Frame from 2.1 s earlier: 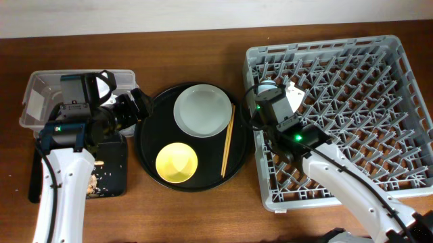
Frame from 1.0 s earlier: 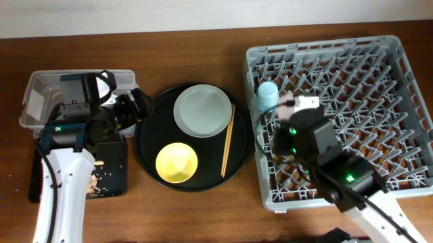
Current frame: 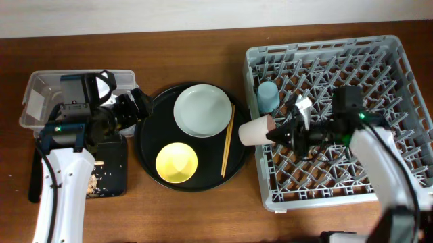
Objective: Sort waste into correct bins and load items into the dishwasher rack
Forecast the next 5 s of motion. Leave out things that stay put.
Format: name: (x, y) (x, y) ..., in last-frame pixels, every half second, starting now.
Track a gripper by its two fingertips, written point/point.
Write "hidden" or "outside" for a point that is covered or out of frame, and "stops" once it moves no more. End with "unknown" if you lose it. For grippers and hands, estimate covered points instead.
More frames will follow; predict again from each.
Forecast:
pink cup: (257, 131) (271, 117) (279, 132) (279, 132) hidden (279, 132) stops
pale grey plate: (202, 111) (202, 111) (202, 111) (202, 111) (202, 111) (202, 111) (202, 111) (196, 109) (192, 109) stops
robot's right gripper: (268, 135)/(268, 135) (277, 136)/(277, 135) (303, 131)/(304, 131) (260, 119)/(264, 118) (227, 120)/(231, 120) (217, 119)/(228, 117) (218, 120)/(232, 119) (207, 124)/(222, 123) (208, 133)/(217, 132) (218, 137)/(224, 137) (225, 143)/(231, 143)

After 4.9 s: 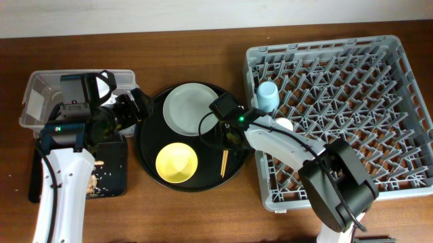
wooden chopstick: (226, 140) (226, 140) (226, 140) (226, 140) (226, 140) (225, 136) (234, 118) (275, 102) (283, 99) stops
robot's right gripper: (225, 143)/(231, 143) (223, 142)/(228, 142) (222, 140)/(228, 140) (223, 138)/(229, 139) (221, 137)/(227, 137) (225, 139)/(225, 139) (242, 109)/(243, 109) (310, 98)/(310, 98) (279, 100)/(280, 100) (191, 135)/(211, 128) (216, 136)/(226, 135)

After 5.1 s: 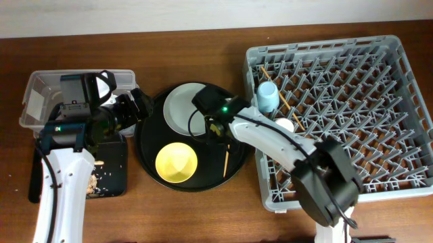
yellow bowl: (177, 163) (178, 164) (182, 169) (182, 169) (182, 169) (182, 169) (182, 169) (182, 169) (182, 169) (189, 167) (199, 165)
wooden chopstick: (229, 140) (229, 137) (231, 127) (293, 103) (306, 100) (298, 106) (300, 111) stops
robot's right gripper: (218, 138)/(228, 137) (225, 142)/(232, 142) (231, 119)/(232, 119) (309, 87)/(310, 87) (306, 100)/(319, 98) (257, 126)/(270, 124) (198, 171)/(205, 160) (171, 192)/(177, 179) (174, 186)/(180, 176) (176, 191)/(181, 181) (185, 188)/(185, 188)

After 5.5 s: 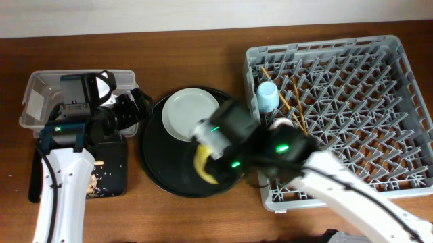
yellow bowl: (210, 162) (243, 161) (275, 160) (283, 165) (281, 167) (289, 165) (299, 160) (293, 163) (281, 160) (278, 158) (276, 159)
robot's right gripper: (209, 170)/(210, 170) (268, 144)/(269, 144) (283, 155)/(283, 155) (289, 157)/(289, 157) (287, 159)/(287, 159) (301, 154)/(301, 155) (307, 154)/(307, 154) (297, 158)/(297, 158) (286, 156)/(286, 156) stops

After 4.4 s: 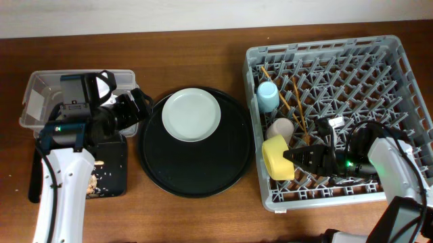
yellow bowl: (278, 158) (276, 159) (275, 160) (284, 158) (291, 161) (294, 178) (294, 178) (294, 178) (293, 178) (289, 175) (285, 172)
robot's right gripper: (284, 154)/(284, 154) (283, 156)/(283, 156) (283, 156)/(283, 156) (283, 157)/(283, 157) (302, 160)/(302, 162) (328, 135)/(330, 137) (282, 126)/(290, 124) (265, 132)/(276, 128) (261, 137)/(262, 137) (258, 130)/(259, 130) (257, 126)/(257, 126)

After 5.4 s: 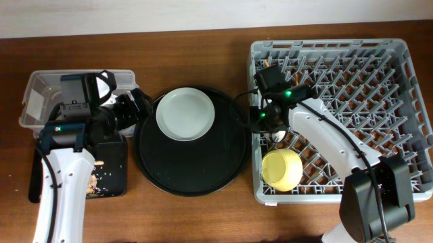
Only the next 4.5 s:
pale grey plate: (185, 114) (185, 114) (185, 115) (184, 117) (207, 84) (291, 64) (327, 63) stops
robot's right gripper: (254, 127)/(259, 127) (230, 93)/(249, 90) (206, 104)/(221, 100) (210, 113)/(213, 112) (232, 74)/(232, 73) (350, 48)/(350, 48) (349, 59)/(349, 59) (344, 63)/(345, 63) (355, 53)/(355, 53) (324, 67)/(338, 59)

